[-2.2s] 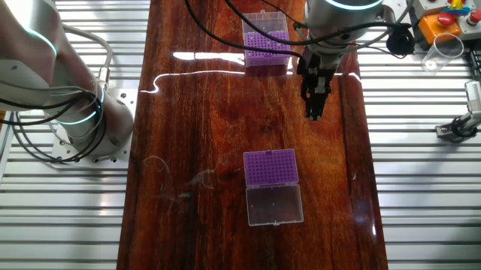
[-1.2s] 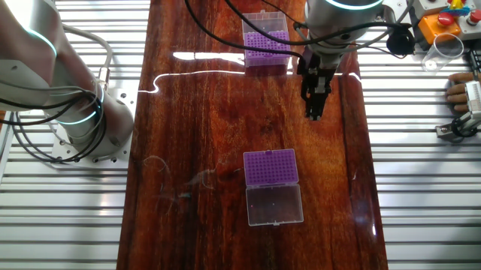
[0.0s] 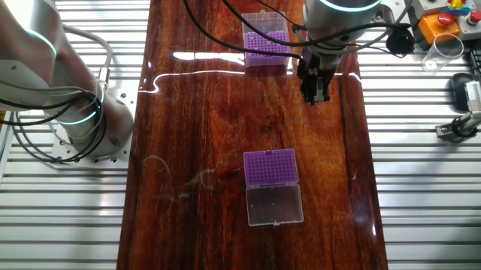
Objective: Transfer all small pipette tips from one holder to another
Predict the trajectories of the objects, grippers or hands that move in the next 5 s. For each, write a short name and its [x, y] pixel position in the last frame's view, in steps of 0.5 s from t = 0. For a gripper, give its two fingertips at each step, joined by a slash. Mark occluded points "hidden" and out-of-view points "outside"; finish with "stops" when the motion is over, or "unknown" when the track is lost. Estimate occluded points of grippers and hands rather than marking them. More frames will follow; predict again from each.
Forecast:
gripper: [306, 93]/[308, 101] [307, 97]/[307, 97] [307, 97]/[307, 97] [307, 97]/[307, 97] [307, 97]/[307, 97] [307, 97]/[307, 97] [307, 97]/[307, 97] [306, 97]/[306, 97] [305, 97]/[305, 97] [307, 95]/[307, 95] [302, 69]/[302, 69]

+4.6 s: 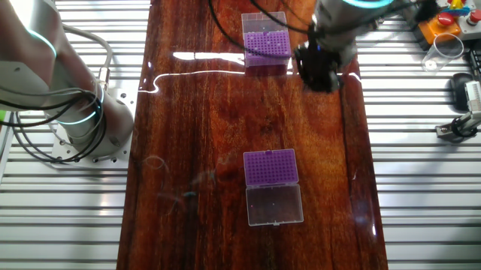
gripper: [307, 91]/[307, 91] [300, 66]/[300, 66] [297, 61]/[297, 61] [296, 59]/[296, 59] [290, 52]/[294, 57] [292, 46]/[296, 52] [288, 45]/[292, 51] [285, 48]/[288, 53] [283, 50]/[287, 55] stops

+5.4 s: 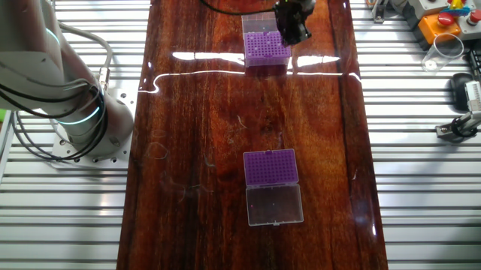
small clear pipette tip: [283, 47] [285, 44] [285, 52] [286, 60] [284, 72] [277, 92] [275, 118] hidden hidden hidden hidden
gripper: [285, 44]/[286, 45] [288, 45]/[289, 45] [290, 61]/[290, 61] [291, 61]/[291, 62] [289, 61]/[289, 62] [281, 87]/[281, 88] [276, 112]/[277, 113] [275, 116]/[276, 117] [273, 147]/[274, 148] [275, 171]/[276, 172] [271, 172]/[271, 173]

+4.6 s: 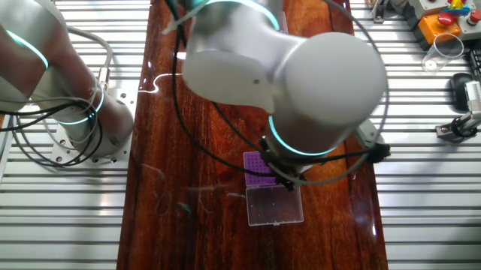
gripper: [275, 171]/[276, 172] [271, 172]/[271, 173] [268, 172]/[269, 173] [268, 172]/[269, 173] [267, 174]/[267, 175] stops

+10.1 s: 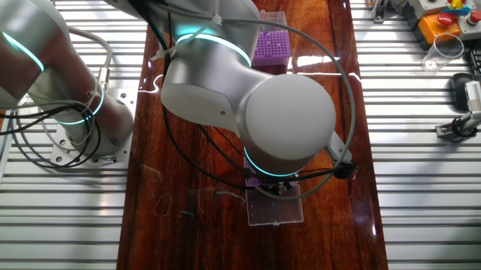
gripper: [265, 175]/[265, 176] [265, 175]/[265, 176] [263, 172]/[268, 179] [266, 166]/[271, 173] [278, 134]/[282, 141] [280, 128]/[281, 131] [280, 130]/[280, 130] [281, 116]/[284, 120] [285, 79]/[289, 85] [289, 76]/[289, 76] [286, 59]/[286, 59]

